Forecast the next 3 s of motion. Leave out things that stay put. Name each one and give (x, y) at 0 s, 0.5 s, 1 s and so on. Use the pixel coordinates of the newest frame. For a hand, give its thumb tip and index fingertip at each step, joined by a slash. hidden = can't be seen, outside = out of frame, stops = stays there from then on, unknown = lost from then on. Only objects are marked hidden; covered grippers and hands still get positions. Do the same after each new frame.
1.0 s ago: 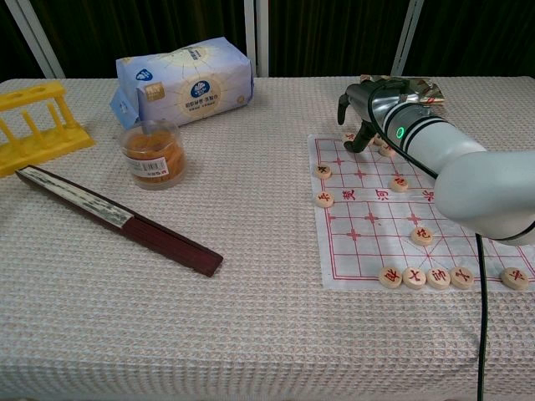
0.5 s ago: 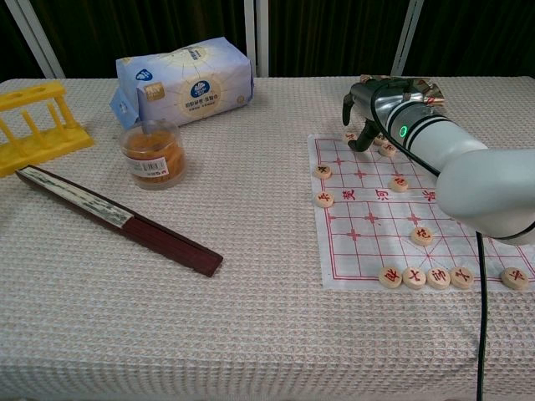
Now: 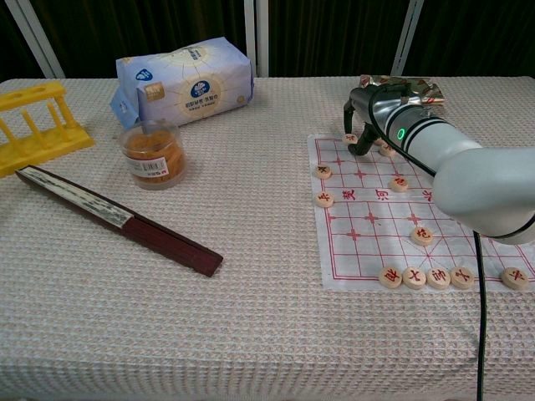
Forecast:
round wooden chess piece with red character: (350, 140) (355, 128) (374, 124) (373, 131) (369, 134) stops
right robot hand: (351, 148)/(349, 132) (355, 137)/(354, 120) (374, 133)/(372, 117) (374, 140)/(372, 124) (369, 144)/(368, 128) (369, 142)/(365, 126) (396, 132)/(378, 88)

